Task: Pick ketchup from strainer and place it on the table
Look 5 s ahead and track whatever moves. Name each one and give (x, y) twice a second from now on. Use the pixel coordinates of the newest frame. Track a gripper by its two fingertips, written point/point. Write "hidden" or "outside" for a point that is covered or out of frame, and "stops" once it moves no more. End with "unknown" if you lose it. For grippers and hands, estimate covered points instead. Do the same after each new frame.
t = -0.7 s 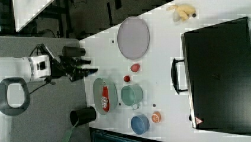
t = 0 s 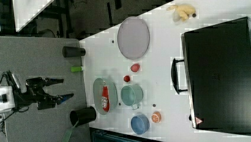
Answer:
red ketchup bottle: (105, 98) (105, 98) (105, 98) (105, 98) (105, 98) (105, 97) (104, 96) (97, 96) (81, 95) (77, 86) (96, 65)
black robot gripper: (64, 81)/(74, 95) (71, 87)/(79, 96) (79, 94)/(84, 98) (88, 99)/(89, 100) (102, 101)/(102, 102) (107, 100)/(107, 101) (107, 98)/(107, 99) (101, 98)/(100, 100) (85, 97)/(84, 98) (81, 88)/(81, 90) (97, 66)/(100, 70)

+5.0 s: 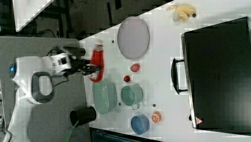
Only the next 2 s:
red ketchup bottle: (97, 63) (115, 70) (133, 77) (146, 81) (154, 82)
black robot gripper: (99, 64)/(101, 68) (116, 71)/(119, 76) (134, 77)/(136, 83) (143, 80)/(146, 86) (142, 77)/(147, 85)

